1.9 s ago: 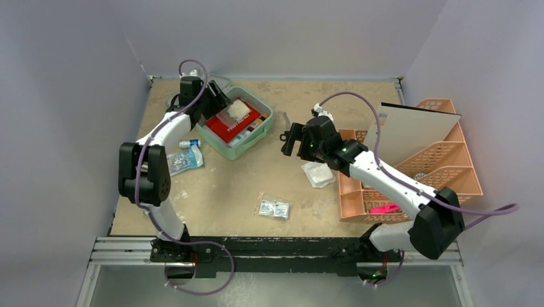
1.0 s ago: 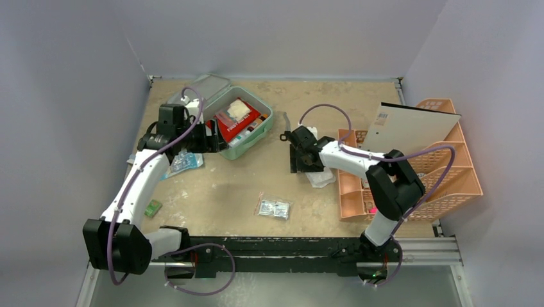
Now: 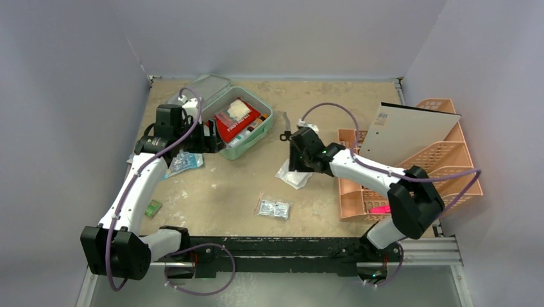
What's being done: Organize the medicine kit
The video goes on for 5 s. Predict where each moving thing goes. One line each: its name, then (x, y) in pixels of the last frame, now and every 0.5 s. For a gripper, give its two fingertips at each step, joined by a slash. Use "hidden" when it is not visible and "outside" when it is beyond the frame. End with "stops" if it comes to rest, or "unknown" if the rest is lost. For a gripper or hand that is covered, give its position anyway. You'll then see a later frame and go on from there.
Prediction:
white gauze packet: (293, 174) (290, 173) (284, 166) (267, 160) (254, 161) (252, 158) (247, 139) (237, 114) (230, 116) (225, 117) (222, 120)
robot's left gripper: (207, 145)/(225, 145) (206, 144)/(224, 145) (205, 144)/(223, 144) (225, 147)/(239, 146) (242, 150)/(251, 148) (249, 149)/(250, 149) (242, 125)/(243, 125) (230, 102)/(230, 102) (222, 108)/(222, 108) (215, 110)/(216, 109) (209, 116)/(216, 111)
robot's right gripper: (289, 167)/(300, 167) (297, 174)/(305, 176) (297, 169)/(297, 169) (278, 158)/(278, 158) (264, 160)/(264, 160) (264, 159)/(265, 158) (264, 158)/(280, 153) (267, 159)/(284, 154) stops

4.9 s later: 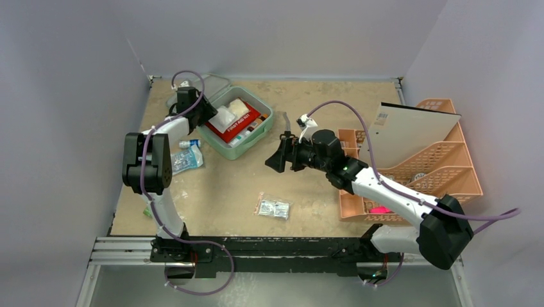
clear bag of small sachets: (273, 208) (273, 208) (273, 208) (273, 208) (273, 209) (272, 209) (270, 211) (267, 211) (264, 202) (266, 186) (266, 186)
robot's left gripper: (209, 116)/(216, 111) (207, 110)/(217, 104) (202, 106)/(219, 99) (198, 131)/(218, 127) (202, 142)/(223, 138) (203, 142)/(224, 139) (202, 142)/(223, 140) (202, 142)/(223, 140) (212, 145)/(229, 143) (224, 153)/(235, 151) (213, 156)/(229, 153)
robot's right gripper: (266, 161)/(284, 158) (271, 163)/(291, 161) (276, 191)/(285, 188) (281, 204)/(288, 200) (281, 204)/(283, 203) (279, 202)/(283, 199) (281, 205)/(290, 200) (283, 207)/(283, 207) (271, 188)/(271, 188) (270, 172)/(270, 172) (269, 175)/(275, 171)

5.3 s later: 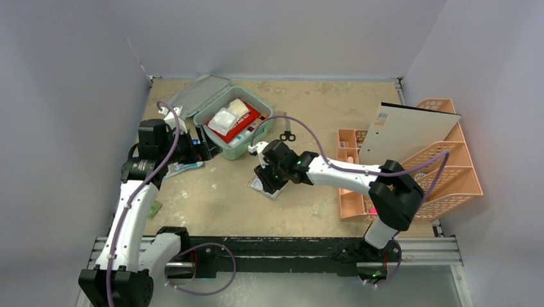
clear bag of small sachets: (266, 186) hidden hidden (263, 167) (249, 154) (247, 157) (247, 158) (244, 140) (243, 124) (246, 122) (248, 121)
robot's left gripper: (202, 152)/(221, 149) (188, 149)/(211, 145) (188, 150)/(210, 145) (208, 156)/(224, 150) (229, 147)/(239, 141) (238, 145)/(249, 140) (245, 140)/(246, 140) (244, 117)/(245, 117) (239, 113)/(240, 113) (240, 107)/(241, 108) (244, 107)/(244, 107)
robot's right gripper: (264, 189)/(270, 184) (262, 195)/(268, 189) (267, 190)/(267, 190) (262, 167)/(262, 167) (251, 153)/(251, 153) (248, 153)/(248, 153) (247, 156)/(247, 156) (249, 157)/(263, 154) (256, 164)/(277, 158) (259, 166)/(280, 159) (261, 163)/(283, 156)

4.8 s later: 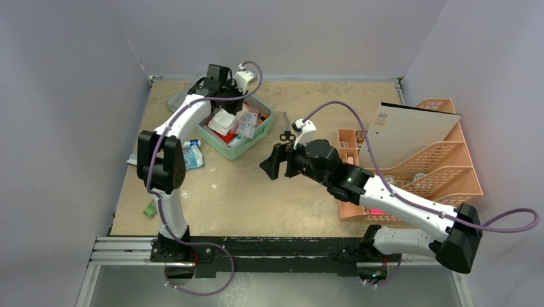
robot's left gripper: (242, 108)/(242, 109) (246, 106)/(246, 107) (248, 104)/(249, 104) (249, 103)/(250, 105) (241, 94)/(249, 100) (230, 113)/(246, 119) (188, 136)/(206, 123) (184, 167)/(187, 152) (196, 173)/(195, 159) (200, 171)/(199, 155) (199, 166)/(198, 162)

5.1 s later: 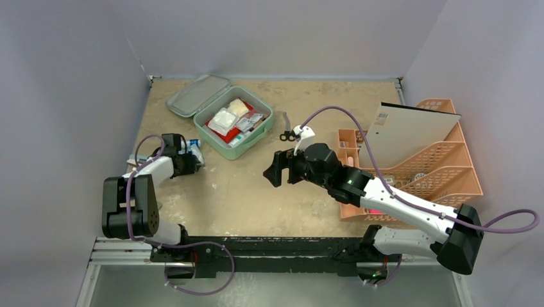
blue and clear plastic pouch: (183, 159) (185, 161) (187, 164) (188, 164) (187, 164) (186, 164) (187, 164) (186, 164) (185, 158) (194, 116) (213, 92)
robot's left gripper: (199, 165)/(198, 163) (199, 167)/(199, 166) (197, 166)/(197, 165) (191, 161)/(191, 160) (189, 165)/(191, 158) (186, 167)/(190, 158) (188, 171)/(191, 164) (190, 167)/(191, 166) (184, 161)/(184, 161) (185, 118)/(186, 117) (215, 99)/(216, 100)

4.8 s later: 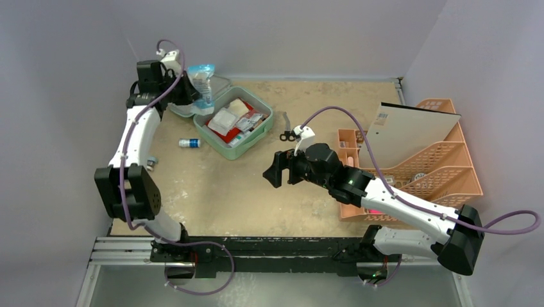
blue and clear plastic pouch: (201, 88) (227, 97) (231, 106) (233, 113) stops
robot's left gripper: (201, 95)/(202, 95) (227, 98)/(228, 98) (227, 109)/(228, 110) (228, 110)/(230, 111) (231, 108)/(233, 109) (232, 109)/(233, 110) (231, 115)/(232, 116) (227, 96)/(235, 101) (211, 115)/(230, 119) (176, 148)/(195, 133) (152, 188)/(151, 167)

